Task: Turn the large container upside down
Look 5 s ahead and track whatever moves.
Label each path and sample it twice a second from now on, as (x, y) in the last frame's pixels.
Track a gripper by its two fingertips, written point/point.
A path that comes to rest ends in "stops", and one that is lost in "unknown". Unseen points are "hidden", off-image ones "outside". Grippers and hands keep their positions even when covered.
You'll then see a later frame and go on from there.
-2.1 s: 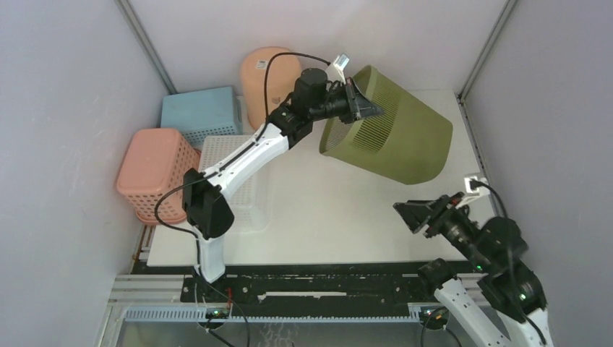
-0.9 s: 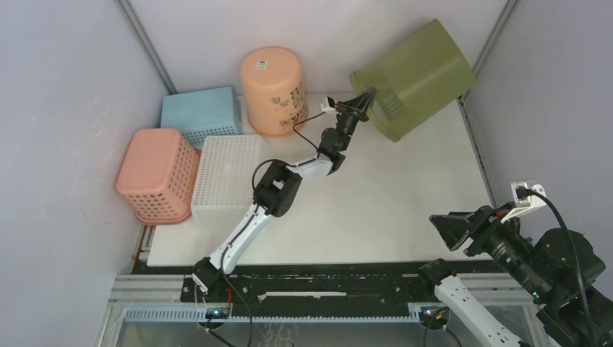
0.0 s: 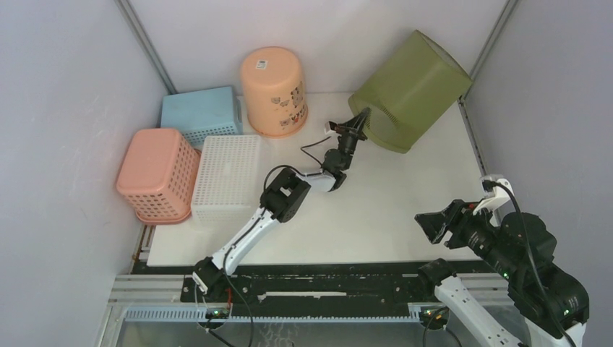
large olive green bin: (409, 93) (400, 102) (385, 112) (387, 124) (385, 127) (386, 125) (396, 114) (417, 91) (422, 85) stops
robot's left gripper: (369, 109)/(369, 109) (366, 132)/(359, 126) (358, 154)/(350, 141) (359, 183)/(360, 161) (341, 199)/(358, 183) (293, 181)/(315, 173) (265, 186)/(287, 177) (249, 189)/(270, 177) (239, 192)/(261, 180) (199, 183)/(222, 167) (194, 187)/(217, 171)
robot's right gripper: (417, 214)/(435, 213) (416, 217)/(434, 215) (409, 220)/(426, 218) (398, 222)/(415, 220) (388, 210)/(404, 210) (353, 195)/(369, 195) (352, 166)/(367, 170) (385, 139)/(398, 148) (406, 138)/(418, 148) (288, 172)/(303, 170) (251, 182)/(267, 179)

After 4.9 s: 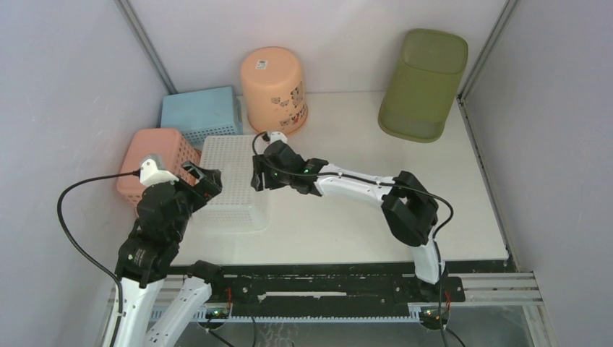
white perforated basket: (231, 184) (231, 184) (241, 184) (291, 176) (335, 169) (351, 151) (349, 134) (348, 133) (344, 127) (344, 121) (345, 122)
robot's left gripper: (194, 187)/(217, 171) (195, 187)/(218, 171) (202, 188)/(225, 173) (221, 185)/(242, 170) (254, 184)/(275, 172) (265, 176)/(286, 164) (265, 175)/(286, 163) (257, 168)/(279, 157) (196, 162)/(217, 144) (185, 171)/(204, 151) (190, 167)/(210, 147)
robot's right gripper: (254, 182)/(270, 179) (246, 177)/(263, 174) (262, 176)/(278, 174) (310, 168)/(325, 170) (360, 161)/(374, 167) (375, 143)/(388, 151) (370, 126)/(385, 135) (371, 144)/(385, 150) (346, 159)/(358, 163) (342, 147)/(355, 153) (349, 121)/(361, 126)

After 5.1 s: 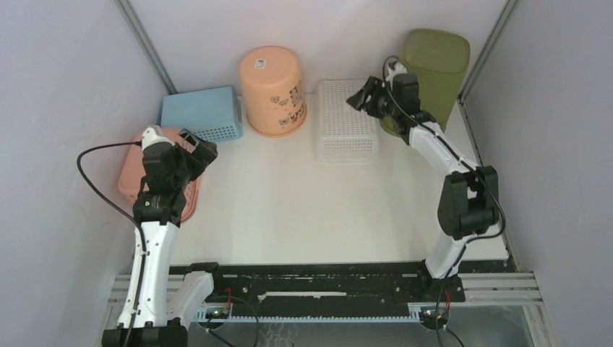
large olive green bin: (424, 85) (430, 85) (457, 83) (462, 81) stops
white perforated basket: (346, 122) (346, 122) (346, 122) (347, 122) (354, 122) (378, 122) (380, 122) (384, 124) (385, 130) stops
robot's left gripper: (194, 164)/(214, 145) (261, 156)/(286, 146) (290, 121)/(313, 112) (305, 114)/(325, 105) (325, 117)/(343, 109) (351, 116)/(369, 111) (276, 76)/(300, 68) (177, 139)/(201, 120) (167, 148)/(190, 126) (166, 174)/(188, 154) (140, 175)/(157, 150)
robot's right gripper: (348, 102)/(361, 106) (358, 95)/(372, 102) (397, 95)/(410, 105) (406, 113)/(419, 124) (382, 115)/(396, 123) (381, 122)/(396, 128) (350, 124)/(363, 129) (350, 128)/(364, 133) (273, 145)/(288, 142) (218, 192)/(228, 184) (264, 201)/(274, 196)

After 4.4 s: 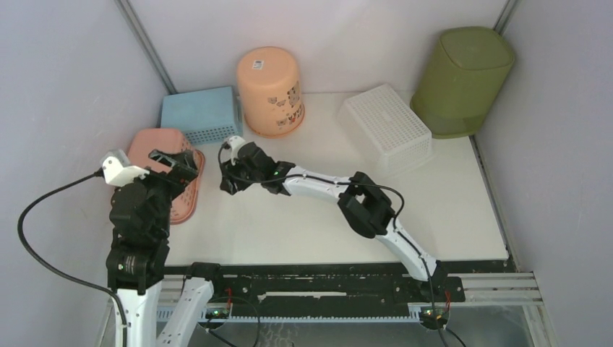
robot's left gripper: (167, 169)/(189, 150) (156, 175)/(176, 151) (122, 170)/(136, 145) (125, 175)/(138, 151) (118, 180)/(127, 154) (118, 180)/(127, 155) (160, 168)/(174, 145) (191, 158)/(207, 137) (211, 179)/(227, 159) (211, 151)/(231, 133) (137, 141)/(162, 122)
robot's right gripper: (223, 185)/(233, 178) (249, 203)/(259, 197) (263, 201)/(273, 196) (262, 212)/(272, 205) (262, 213)/(272, 206) (268, 219)/(278, 212) (274, 217)/(284, 211) (286, 208)/(297, 203) (286, 206)/(298, 201) (288, 203)/(299, 199) (284, 210)/(295, 205)

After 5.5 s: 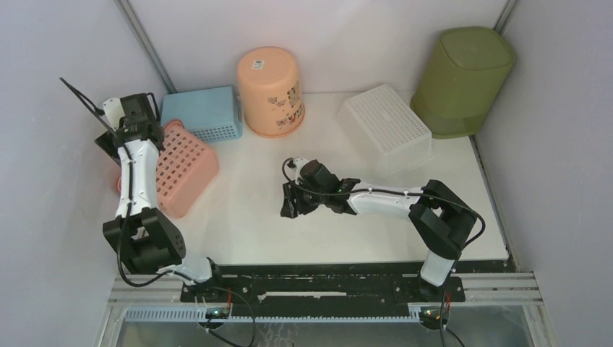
pink perforated basket: (170, 170) (168, 169) (168, 169) (173, 170) (199, 185) (216, 191) (221, 191) (235, 192) (252, 193) (252, 192) (269, 184)
robot's left gripper: (120, 164)/(143, 146) (121, 167)/(142, 148) (118, 159)/(138, 138) (125, 166)/(145, 148) (145, 182)/(164, 163) (165, 184)/(186, 164) (169, 186)/(191, 165) (186, 186)/(207, 167) (191, 185)/(211, 165) (227, 189)/(244, 172) (251, 166)/(252, 165)
robot's right gripper: (281, 214)/(292, 209) (280, 219)/(291, 214) (278, 221)/(289, 215) (278, 222)/(289, 216) (278, 222)/(289, 216) (278, 224)/(289, 219) (264, 190)/(273, 189) (261, 154)/(270, 156) (271, 165)/(280, 167) (282, 170)/(291, 172) (302, 173)/(311, 175)

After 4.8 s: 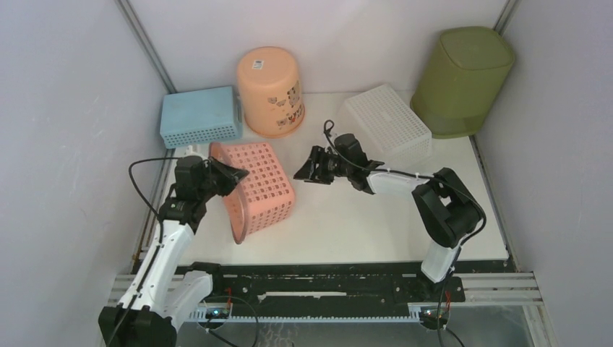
pink perforated basket: (252, 190) (304, 174) (343, 161) (357, 142) (358, 153) (347, 176) (342, 181) (338, 201) (336, 203) (335, 203) (328, 195)
robot's left gripper: (244, 174)/(245, 173) (278, 158)/(279, 157) (345, 146)/(345, 145) (342, 124)/(341, 123) (342, 136)/(341, 135) (330, 163)/(329, 162) (319, 174)/(319, 173) (310, 202)/(311, 186) (301, 206)/(304, 191) (289, 212)/(293, 201) (289, 214)/(294, 204)
robot's right gripper: (295, 176)/(304, 178) (333, 159)/(343, 161) (367, 153)/(378, 155) (379, 151)/(391, 154) (388, 153)/(401, 156) (383, 158)/(396, 161) (364, 167)/(377, 168) (344, 178)/(357, 177) (346, 171)/(360, 170) (376, 194)/(381, 196) (352, 188)/(358, 191)

